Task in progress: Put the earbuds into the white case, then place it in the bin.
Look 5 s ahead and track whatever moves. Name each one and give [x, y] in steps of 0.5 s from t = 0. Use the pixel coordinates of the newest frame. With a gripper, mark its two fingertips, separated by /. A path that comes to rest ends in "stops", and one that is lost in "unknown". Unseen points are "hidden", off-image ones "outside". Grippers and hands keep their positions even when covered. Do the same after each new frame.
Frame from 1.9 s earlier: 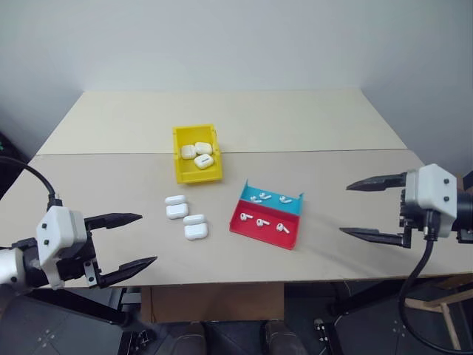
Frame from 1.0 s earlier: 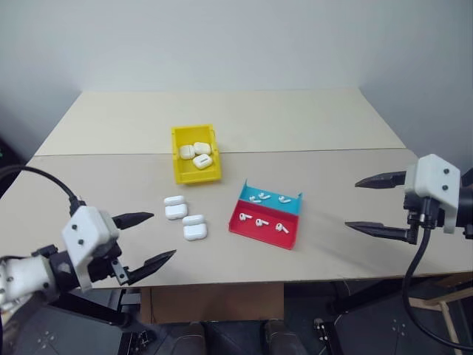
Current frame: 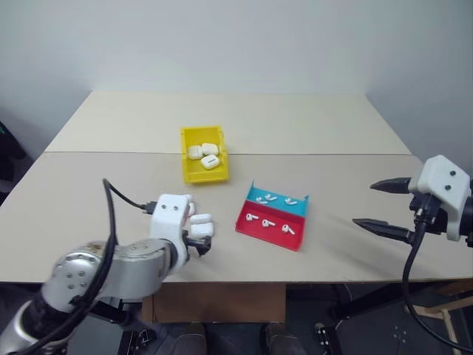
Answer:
white earbud charging case: [202, 226] [202, 226] [202, 226] [202, 226] [202, 226] [201, 226] [200, 225] [199, 224] [199, 224] [199, 224] [212, 204]
left gripper: [177, 229]/[208, 239] [185, 231]/[220, 234] [186, 230]/[219, 231] [188, 229]/[220, 231] [187, 228]/[214, 231] [188, 226]/[212, 231] [188, 223]/[210, 229] [186, 225]/[207, 233] [186, 225]/[207, 234] [187, 224]/[207, 233] [201, 203]/[222, 216]
right gripper: [370, 187]/[352, 220] [371, 188]/[353, 220] [371, 192]/[353, 223] [375, 195]/[355, 226] [374, 195]/[353, 225] [374, 197]/[353, 226] [372, 201]/[350, 228] [370, 207]/[347, 232] [371, 209]/[347, 234] [371, 211]/[348, 235] [370, 201]/[347, 227]

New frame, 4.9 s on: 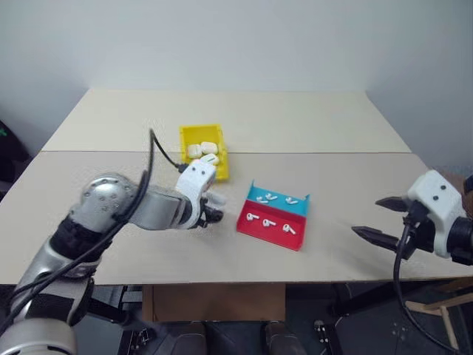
white earbud charging case: [212, 204] [211, 204] [201, 218] [189, 233] [184, 238] [187, 240] [190, 239] [191, 239] [194, 234] [207, 211] [220, 188]
white earbud: [289, 229] [289, 229] [286, 228] [285, 228] [285, 228] [284, 228] [283, 228] [283, 228] [284, 219] [289, 177] [295, 135]
left gripper: [200, 204]/[222, 215] [203, 200]/[221, 219] [196, 212]/[215, 235] [185, 223]/[205, 250] [181, 226]/[201, 256] [184, 228]/[203, 258] [186, 227]/[206, 258] [187, 227]/[207, 257] [190, 223]/[210, 253] [203, 204]/[223, 233] [216, 186]/[235, 213]
right gripper: [375, 203]/[351, 228] [349, 195]/[332, 225] [322, 198]/[312, 232] [294, 209]/[289, 233] [282, 214]/[280, 229] [280, 217]/[281, 230] [280, 219]/[280, 231] [279, 222]/[279, 230] [281, 215]/[280, 222] [287, 170]/[283, 181] [293, 126]/[285, 141]

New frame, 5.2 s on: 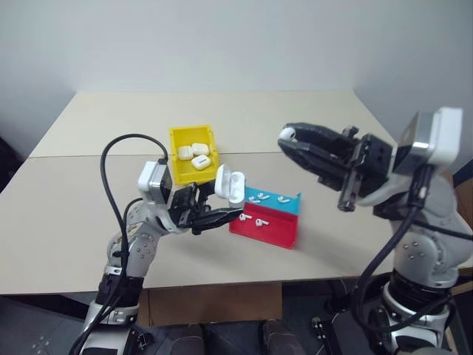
white earbud charging case: [230, 185] [236, 186] [237, 189] [236, 191] [236, 195] [237, 198] [238, 199] [230, 209] [208, 231] stops
white earbud: [287, 135] [256, 158] [243, 169] [242, 176] [241, 182] [242, 187] [244, 190] [235, 200] [213, 223] stops
left gripper: [226, 183]/[244, 210] [231, 183]/[248, 212] [233, 185]/[250, 214] [232, 185]/[248, 216] [232, 189]/[247, 219] [233, 191]/[248, 222] [234, 192]/[249, 222] [226, 200]/[240, 230] [206, 220]/[219, 251] [207, 221]/[221, 251] [208, 220]/[222, 250]
right gripper: [285, 126]/[278, 141] [253, 149]/[248, 164] [241, 160]/[237, 176] [240, 167]/[236, 182] [239, 173]/[235, 188] [240, 173]/[236, 192] [243, 173]/[239, 197] [256, 177]/[252, 197] [283, 170]/[280, 185] [279, 191]/[279, 203] [279, 193]/[279, 204]

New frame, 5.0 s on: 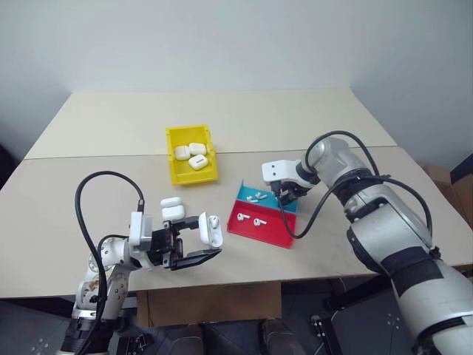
white earbud charging case: [211, 230] [211, 231] [212, 231] [215, 218] [221, 188] [262, 182] [261, 181] [259, 186] [257, 185] [261, 183] [269, 175]
white earbud: [214, 221] [215, 222] [215, 223] [218, 209] [225, 180] [266, 175] [265, 174] [263, 177] [262, 177] [264, 176] hidden
white earbud: [281, 199] [281, 199] [281, 199] [294, 165] [328, 87] [296, 158] [271, 182] [264, 190] [263, 192] [266, 189] hidden
left gripper: [208, 220]/[222, 250] [209, 221]/[223, 250] [209, 222]/[223, 251] [211, 209]/[227, 237] [216, 183]/[236, 209] [256, 177]/[274, 204] [255, 177]/[272, 204] [253, 182]/[271, 207] [252, 180]/[269, 207] [256, 177]/[271, 202] [264, 168]/[278, 194]
right gripper: [279, 193]/[279, 204] [279, 194]/[279, 203] [279, 195]/[279, 202] [293, 161]/[291, 169] [329, 82]/[319, 94] [295, 151]/[287, 165] [272, 175]/[265, 189] [265, 183]/[259, 197] [266, 178]/[257, 208] [289, 159]/[279, 185] [280, 159]/[275, 172]

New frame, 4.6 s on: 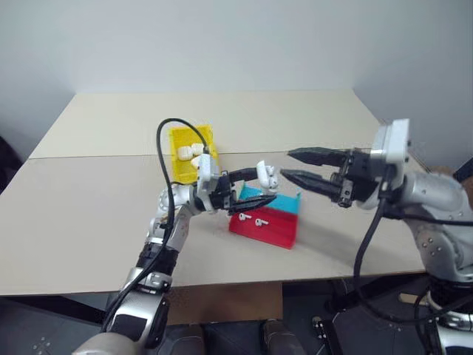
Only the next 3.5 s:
white earbud charging case: [268, 177] [270, 175] [272, 173] [240, 142] [201, 129] [195, 163] [191, 170] [191, 171]
left gripper: [262, 172]/[277, 197] [264, 168]/[278, 193] [266, 164]/[279, 190] [232, 139]/[250, 154] [190, 133]/[213, 135] [185, 151]/[212, 152] [182, 145]/[208, 162] [171, 221]/[181, 257]
right gripper: [287, 153]/[279, 172] [279, 160]/[274, 172] [271, 167]/[268, 172] [307, 146]/[306, 149] [312, 167]/[311, 170] [318, 180]/[317, 183] [345, 211]/[343, 214] [373, 228]/[372, 230]

